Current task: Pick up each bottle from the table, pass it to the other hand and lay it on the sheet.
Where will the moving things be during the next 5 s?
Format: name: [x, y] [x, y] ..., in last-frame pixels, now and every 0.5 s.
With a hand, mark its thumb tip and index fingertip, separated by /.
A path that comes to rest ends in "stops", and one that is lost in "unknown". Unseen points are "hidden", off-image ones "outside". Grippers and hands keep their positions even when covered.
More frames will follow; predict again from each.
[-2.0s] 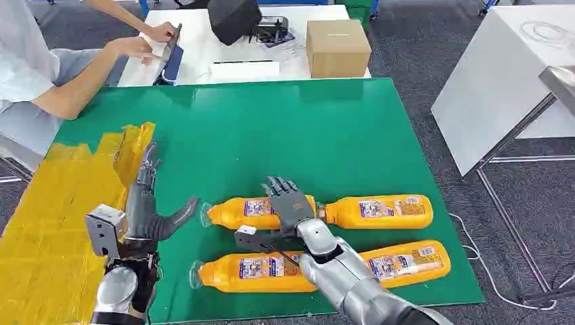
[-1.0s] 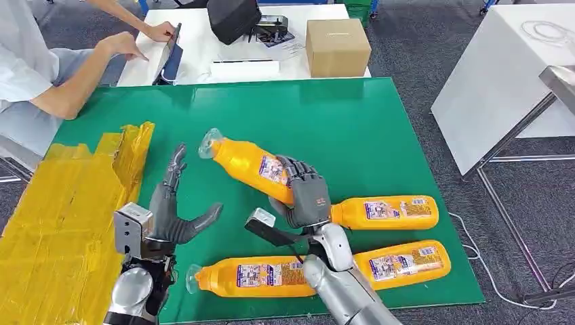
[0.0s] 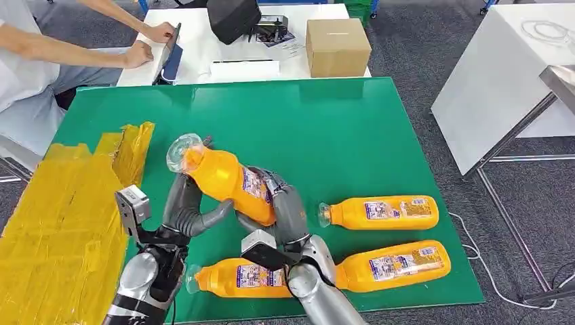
orange detergent bottle: [229, 184] [215, 192] [211, 192] [177, 182] [140, 182] [113, 197] [103, 211] stops
left robot hand: [231, 203]/[209, 138] [234, 206]/[216, 138] [230, 204]/[218, 162] [199, 189]/[175, 150] [165, 192]/[148, 154] [144, 205]/[137, 171] [131, 221]/[128, 186] [128, 224]/[120, 179] [128, 226]/[117, 179] [131, 221]/[83, 166] [140, 214]/[75, 152]
right robot hand: [237, 215]/[249, 168] [227, 225]/[234, 177] [224, 225]/[230, 177] [221, 229]/[238, 169] [245, 213]/[283, 149] [273, 198]/[328, 136] [277, 200]/[330, 138] [278, 201]/[328, 139] [278, 203]/[325, 140] [253, 246]/[262, 180] [254, 284]/[222, 228]
human hand on the left: [146, 49]/[153, 58] [83, 86]/[90, 91] [76, 90]/[75, 101] [73, 85]/[75, 92] [72, 89]/[73, 99] [72, 93]/[72, 105] [73, 93]/[73, 105] [73, 94]/[73, 106] [74, 96]/[74, 107] [63, 58]/[69, 66] outside
human hand on the right: [169, 38]/[175, 31] [95, 62]/[115, 56] [75, 69]/[93, 73] [69, 79]/[80, 84] [66, 85]/[74, 89] [68, 89]/[76, 92] [66, 88]/[75, 91] [68, 89]/[76, 91] [58, 79]/[67, 81] [54, 52]/[64, 58] outside

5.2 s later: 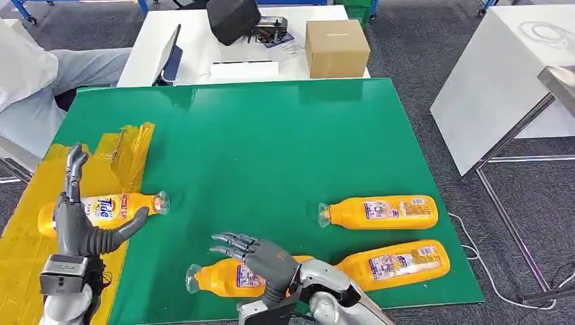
orange detergent bottle: [254, 277] [256, 268] [264, 253] [270, 241] [275, 236] [285, 230] [293, 223] [295, 220] [290, 217] [281, 209] [277, 192]
left robot hand: [146, 210]/[78, 145] [159, 203]/[97, 136] [158, 210]/[98, 146] [156, 216]/[97, 155] [154, 219]/[95, 158] [148, 224]/[95, 162] [132, 229]/[97, 162] [117, 230]/[96, 160] [137, 229]/[111, 160] [179, 230]/[145, 163] [216, 233]/[188, 165]
right robot hand: [262, 297]/[211, 249] [253, 300]/[213, 262] [262, 278]/[225, 241] [267, 263]/[234, 224] [276, 257]/[251, 214] [287, 252]/[268, 205] [294, 244]/[279, 201] [295, 240]/[281, 204] [288, 238]/[278, 200] [277, 231]/[276, 190] [272, 217]/[287, 176]

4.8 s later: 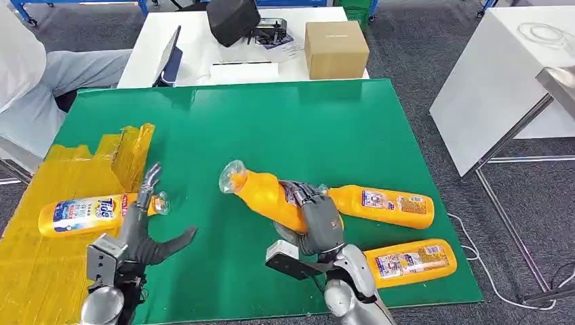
orange detergent bottle: [102, 213] [102, 213] [102, 213] [102, 213] [102, 213] [102, 213] [100, 212] [59, 142] [56, 90] [94, 81] [125, 74]
orange detergent bottle: [280, 203] [272, 177] [246, 185] [232, 202] [231, 204] [230, 207] [217, 203] [191, 192] [160, 194] [131, 205] [107, 217]
left robot hand: [195, 229]/[158, 164] [248, 240]/[234, 165] [252, 231]/[228, 167] [248, 224]/[236, 154] [248, 223]/[238, 167] [247, 221]/[239, 180] [229, 206]/[216, 170] [204, 192]/[184, 160] [183, 195]/[166, 165] [169, 210]/[161, 182] [155, 223]/[154, 197]
right robot hand: [276, 224]/[281, 182] [266, 205]/[296, 167] [239, 214]/[268, 176] [234, 238]/[252, 192] [230, 240]/[251, 196] [227, 242]/[249, 199] [233, 229]/[264, 171] [246, 219]/[289, 153] [263, 210]/[318, 146] [279, 203]/[346, 142] [294, 197]/[368, 138]
human hand on the left: outside outside outside outside outside outside [65, 193]/[56, 222] [57, 134]/[63, 159] outside outside outside

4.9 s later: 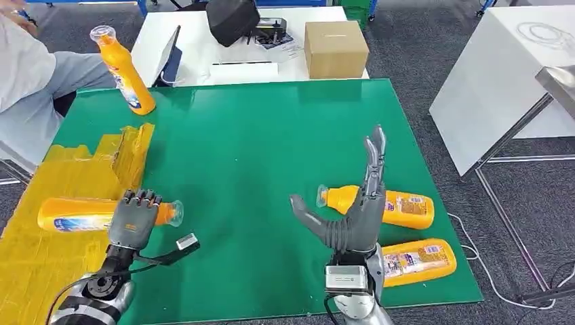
orange detergent bottle: [109, 215] [100, 224] [103, 216] [106, 208] stops
orange detergent bottle: [377, 205] [377, 205] [377, 205] [377, 205] [377, 205] [377, 205] [381, 202] [385, 202] [389, 204] [389, 202] [391, 198]
left robot hand: [158, 222]/[157, 196] [145, 230]/[143, 202] [134, 232]/[134, 196] [128, 230]/[132, 198] [137, 211]/[68, 153] [167, 201]/[106, 140] [170, 200]/[112, 141] [172, 202]/[116, 144] [170, 205]/[115, 150] [167, 204]/[111, 151] [167, 203]/[110, 152]
right robot hand: [293, 198]/[367, 138] [299, 197]/[370, 139] [305, 198]/[373, 141] [307, 199]/[374, 142] [301, 205]/[316, 149] [331, 213]/[349, 162] [355, 217]/[360, 172] [375, 223]/[372, 181] [386, 227]/[386, 184] [393, 224]/[400, 182] [397, 219]/[404, 182]

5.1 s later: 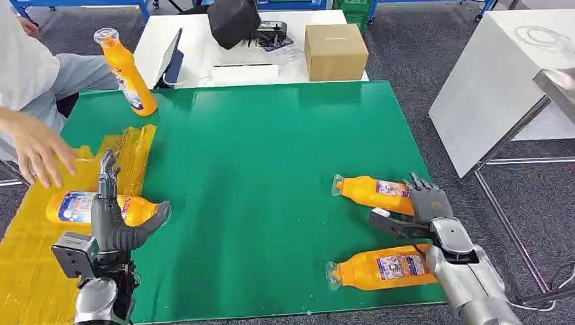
orange detergent bottle: [106, 208] [74, 182] [45, 99] [88, 84] [87, 63] stops
orange detergent bottle: [391, 197] [377, 190] [317, 168] [290, 157] [236, 176] [234, 177] [243, 179] [253, 181] [258, 183] [242, 188] [227, 192]
left robot hand: [167, 203]/[110, 152] [177, 206]/[127, 153] [218, 218]/[189, 160] [242, 217]/[217, 161] [248, 210]/[215, 162] [246, 211]/[215, 164] [244, 213]/[219, 165] [242, 215]/[223, 167] [241, 217]/[227, 167] [242, 217]/[229, 162] [243, 218]/[232, 156]
right robot hand: [398, 218]/[405, 182] [387, 212]/[394, 177] [332, 197]/[340, 155] [297, 190]/[313, 147] [252, 212]/[258, 166] [250, 214]/[255, 170] [258, 213]/[264, 170] [266, 212]/[273, 171] [270, 213]/[278, 172] [257, 221]/[264, 176] [243, 228]/[250, 180]
human hand on the left: [77, 156]/[74, 173] [71, 162]/[60, 189] [65, 96]/[83, 124] [91, 101]/[107, 121] [89, 91]/[97, 103] [66, 109]/[64, 121] [66, 111]/[61, 126] [66, 113]/[58, 132] stops

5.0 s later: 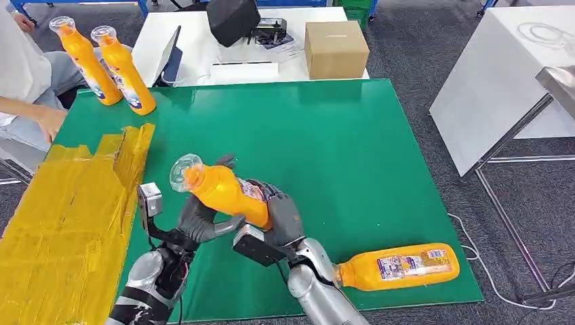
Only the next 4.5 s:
orange detergent bottle: [227, 192] [215, 194] [215, 192] [214, 191] [204, 189] [161, 184] [126, 182] [121, 193] [114, 206] [107, 220]
left robot hand: [243, 218]/[232, 156] [229, 208]/[217, 147] [225, 202]/[217, 150] [223, 197]/[213, 156] [216, 192]/[201, 159] [186, 188]/[165, 157] [162, 187]/[138, 158] [157, 200]/[148, 169] [153, 212]/[150, 182] [149, 225]/[146, 196]
right robot hand: [243, 228]/[250, 180] [231, 229]/[239, 184] [229, 229]/[237, 185] [231, 227]/[246, 176] [239, 223]/[264, 165] [268, 210]/[308, 155] [292, 199]/[345, 145] [299, 198]/[355, 139] stops
human hand on the left: [66, 114]/[56, 136] [66, 114]/[56, 136] [66, 114]/[56, 136] [66, 114]/[56, 136] [66, 114]/[56, 136] [66, 114]/[56, 136] [66, 114]/[56, 135] [66, 114]/[57, 133] [70, 109]/[62, 125] [75, 100]/[70, 114]

